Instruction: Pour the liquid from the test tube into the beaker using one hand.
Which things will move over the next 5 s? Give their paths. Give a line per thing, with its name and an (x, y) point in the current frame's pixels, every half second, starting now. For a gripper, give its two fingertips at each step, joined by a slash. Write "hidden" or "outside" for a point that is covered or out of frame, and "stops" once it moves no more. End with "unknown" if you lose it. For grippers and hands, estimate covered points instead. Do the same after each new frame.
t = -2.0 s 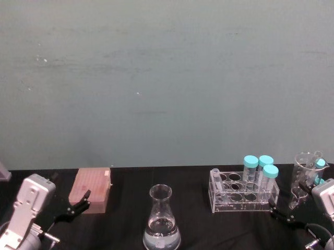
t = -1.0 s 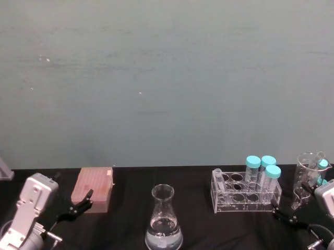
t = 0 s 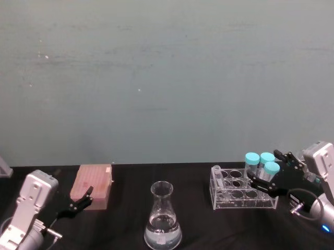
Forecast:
right gripper: (248, 174)/(275, 152) (232, 172)/(257, 149) (218, 176)/(240, 153) (211, 179)/(232, 156) (208, 181)/(229, 159) (206, 183)/(227, 160) (205, 183)/(226, 161) (206, 182)/(226, 160) (207, 180)/(224, 162) (211, 176)/(218, 167) (212, 173)/(218, 168)

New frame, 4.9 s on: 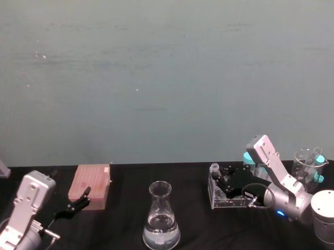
clear uncapped test tube: (219, 182) (218, 178) (219, 165) (215, 157) (206, 154) (194, 159) (186, 166) (185, 170) stops
right gripper: (212, 174)/(219, 169) (211, 170)/(218, 165) (212, 156)/(218, 151) (206, 148)/(213, 142) (197, 145)/(203, 137) (183, 154)/(188, 145) (175, 164)/(178, 154) (174, 173)/(176, 163) (173, 180)/(174, 168) stops

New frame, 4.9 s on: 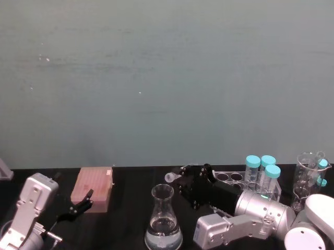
clear uncapped test tube: (183, 172) (182, 171) (182, 170) (181, 168) (180, 166) (180, 164) (180, 162) (186, 160) (201, 158) (215, 157) (225, 160)
right gripper: (174, 181)/(173, 170) (175, 181)/(174, 171) (175, 180)/(173, 171) (175, 179)/(172, 170) (174, 177)/(171, 169) (174, 175)/(171, 168) (174, 173)/(171, 166) (179, 168)/(178, 160) (192, 155)/(196, 146) (207, 150)/(214, 142) (219, 152)/(226, 147)

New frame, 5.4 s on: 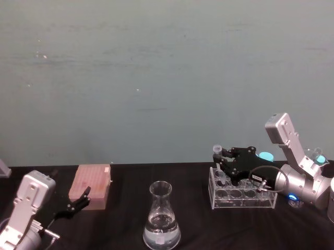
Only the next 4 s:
clear uncapped test tube: (220, 165) (219, 167) (219, 169) (219, 171) (220, 173) (221, 182) stops
right gripper: (214, 157)/(222, 152) (213, 159)/(220, 154) (213, 161)/(220, 156) (213, 163)/(220, 157) (212, 164)/(221, 157) (210, 169)/(223, 153) (208, 171)/(226, 151) stops

